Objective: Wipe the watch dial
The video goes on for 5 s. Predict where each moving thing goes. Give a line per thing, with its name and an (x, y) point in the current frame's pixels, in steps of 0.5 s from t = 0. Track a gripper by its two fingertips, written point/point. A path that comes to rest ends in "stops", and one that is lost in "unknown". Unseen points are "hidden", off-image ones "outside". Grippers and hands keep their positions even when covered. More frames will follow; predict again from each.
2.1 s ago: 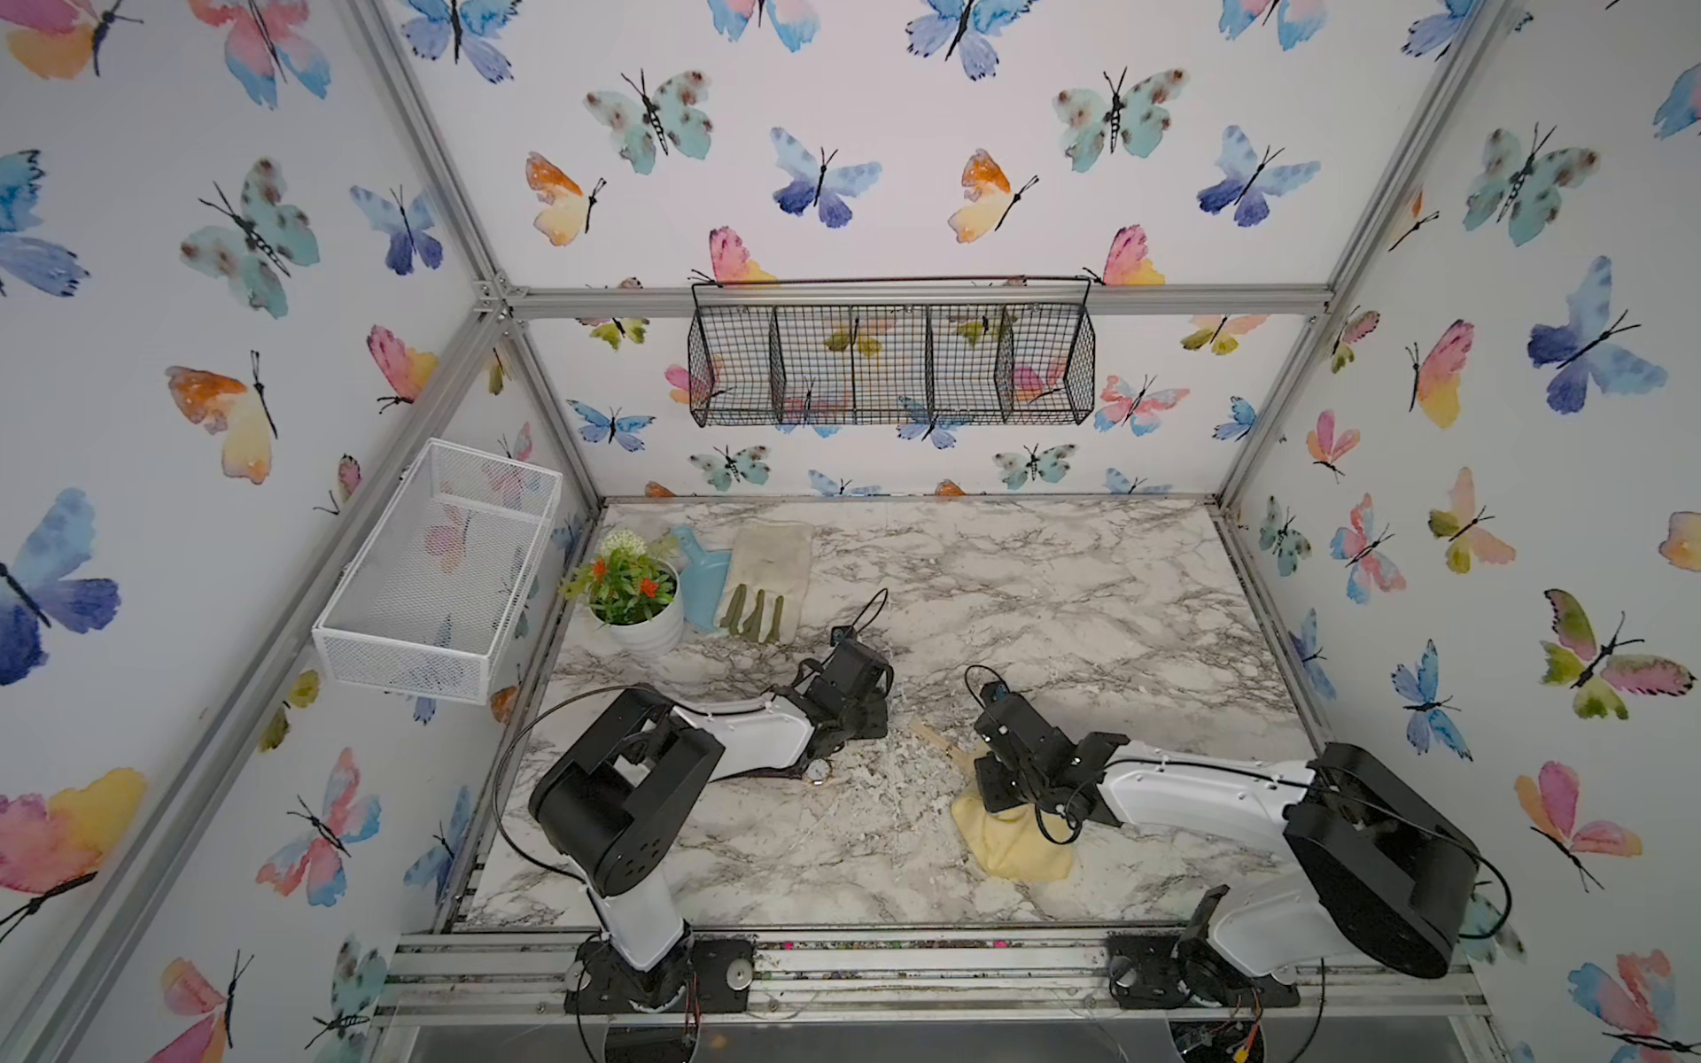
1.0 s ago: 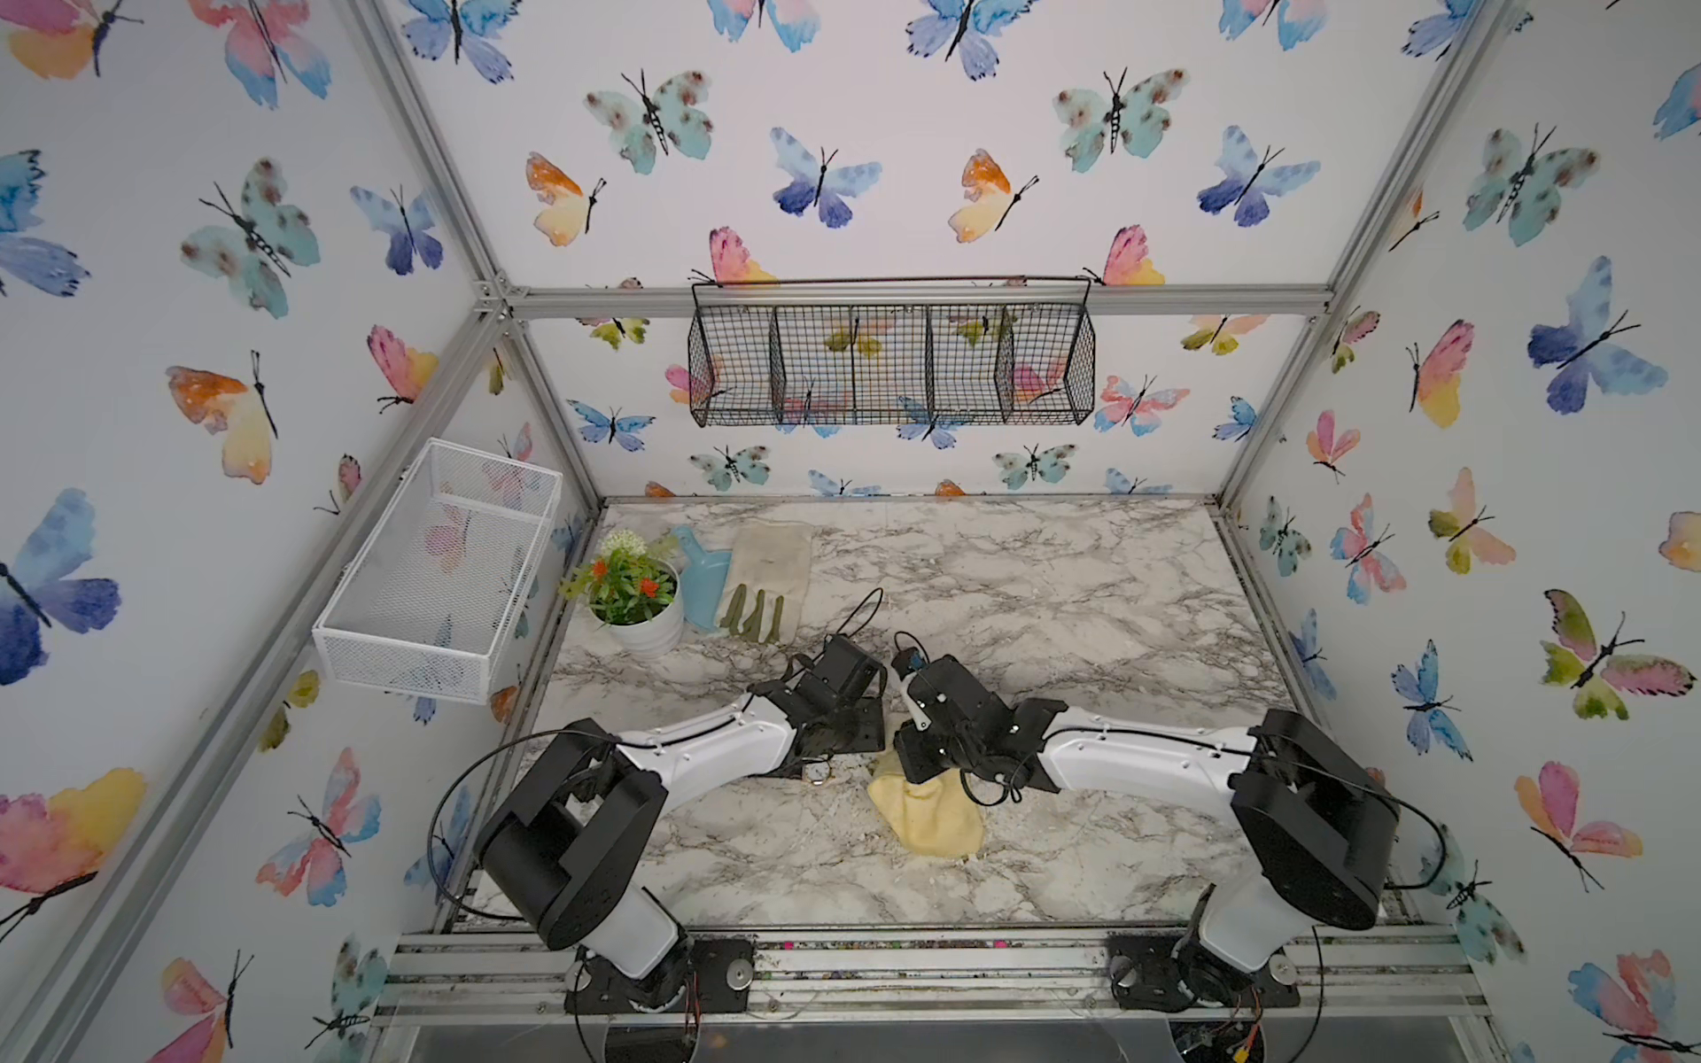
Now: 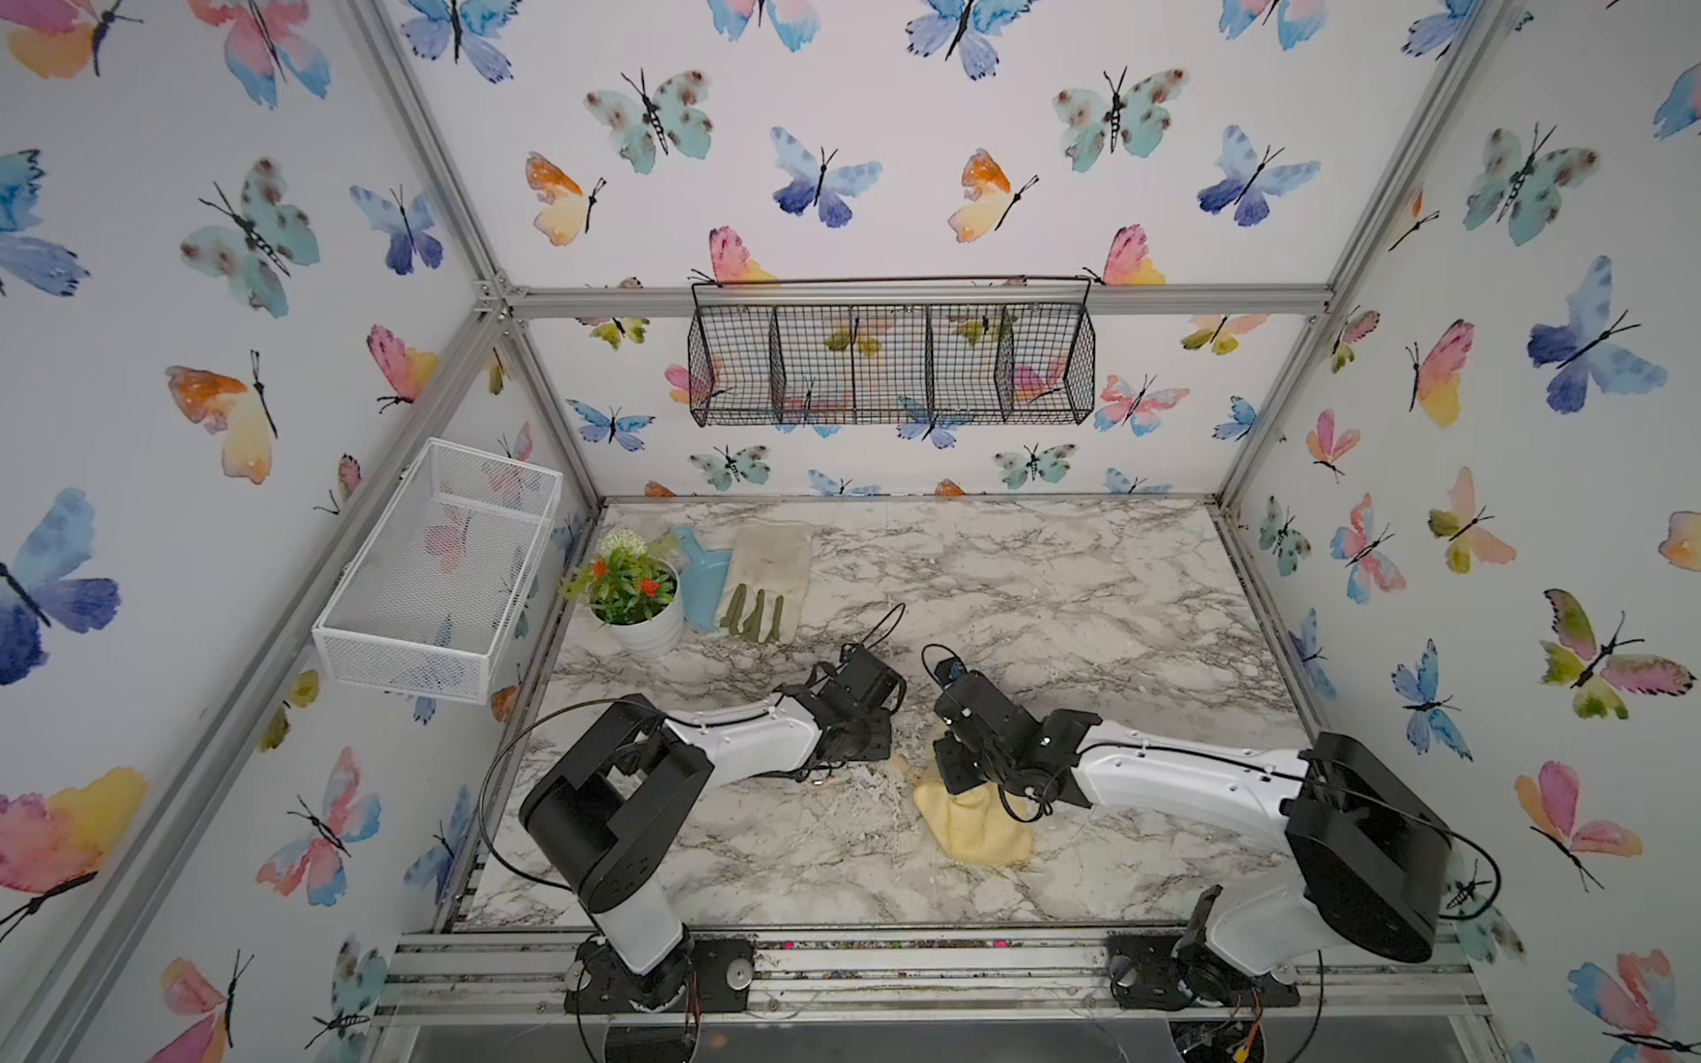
yellow cloth: (973, 816) (949, 813) (975, 832) (925, 834) (938, 840) (970, 840) (934, 825) (978, 836) (936, 815) (953, 823) (966, 816)
robot's right gripper: (945, 751)/(948, 750) (910, 769)/(913, 768) (950, 783)/(953, 782) (894, 776)/(897, 774) (911, 792)/(914, 790) (947, 780)/(950, 779) (897, 772)/(900, 770) (953, 791)/(956, 790) (906, 756)/(909, 754) (927, 778)/(930, 776) (943, 773)/(946, 772)

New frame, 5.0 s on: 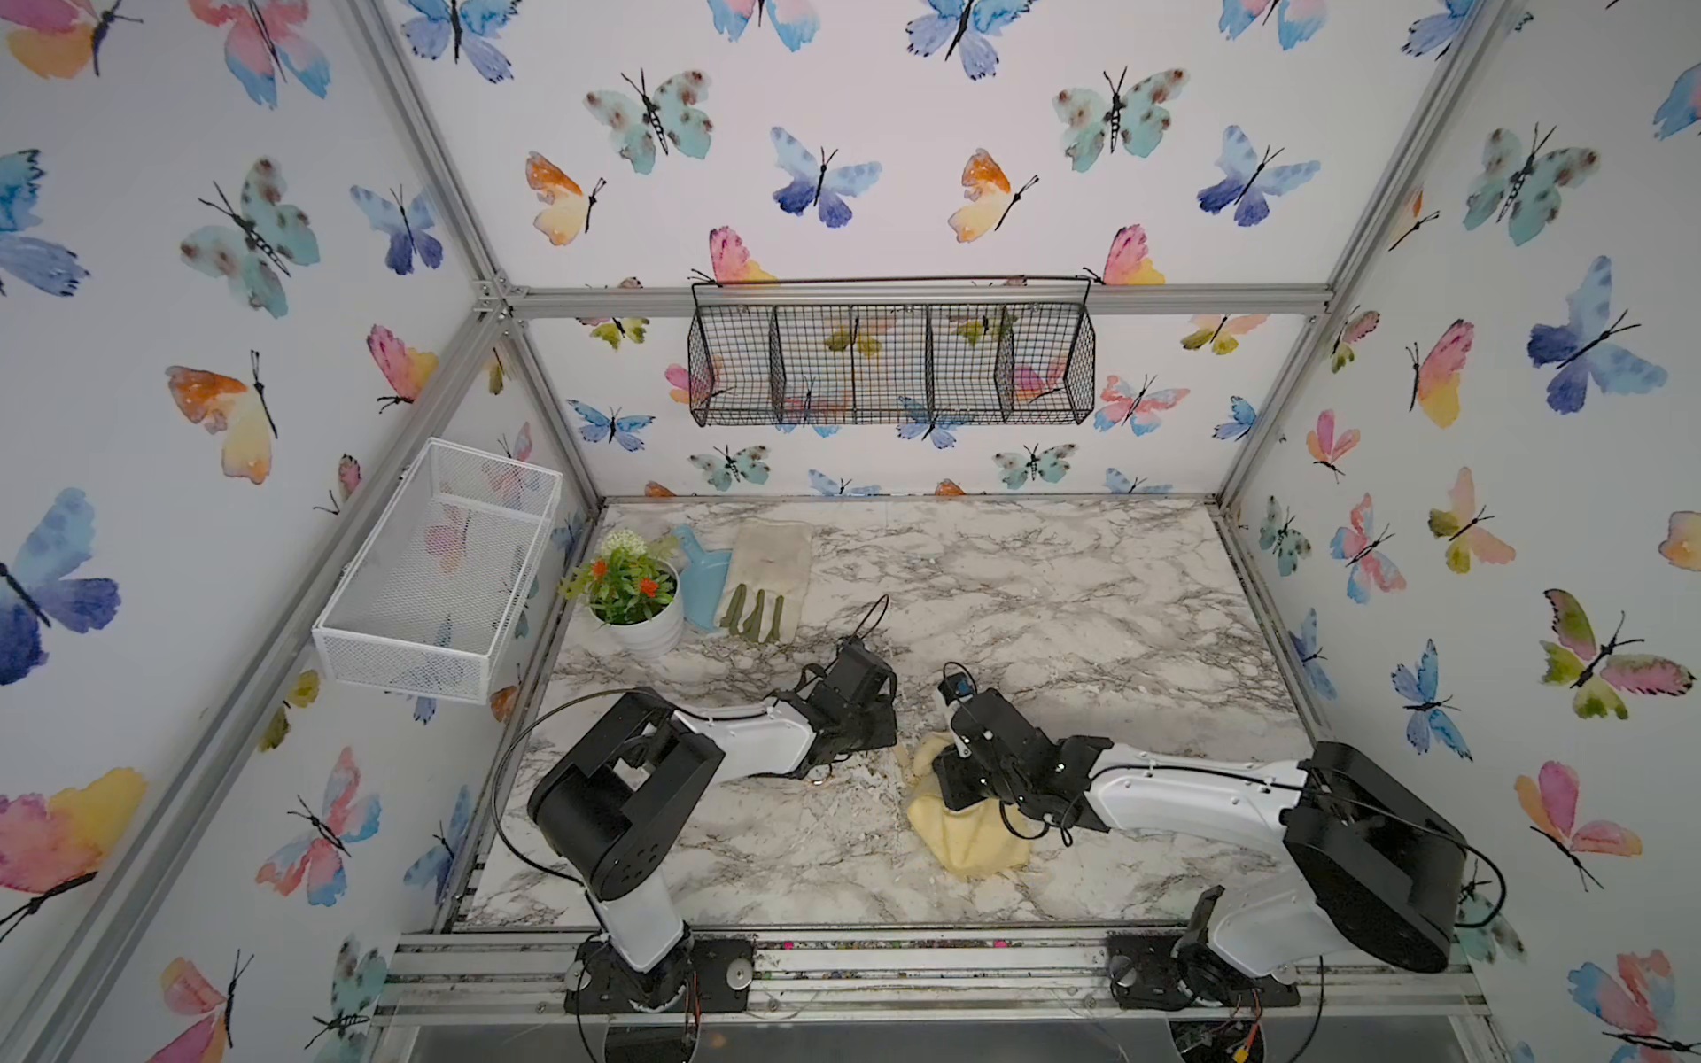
yellow cloth: (967, 816) (982, 831) (998, 832) (944, 804) (1018, 790) (1014, 739) (986, 728) stops
watch with beige strap: (896, 739) (896, 739) (896, 739) (896, 739) (895, 742) (878, 744) (847, 744) stops
robot's left gripper: (878, 726)/(883, 726) (880, 727)/(885, 727) (881, 727)/(886, 726) (882, 727)/(888, 727) (884, 726)/(890, 726) (864, 728)/(914, 725) (833, 724)/(895, 720) (825, 735)/(883, 724) (774, 727)/(839, 717) (685, 674)/(753, 661) (649, 668)/(717, 660)
robot's right gripper: (935, 767)/(938, 766) (918, 774)/(921, 772) (974, 781)/(977, 779) (915, 759)/(918, 758) (1009, 744)/(1012, 744) (982, 664)/(1041, 657) (1008, 672)/(1069, 663) (1004, 676)/(1064, 667) (1016, 672)/(1077, 661) (1098, 641)/(1164, 645) (1103, 647)/(1167, 649)

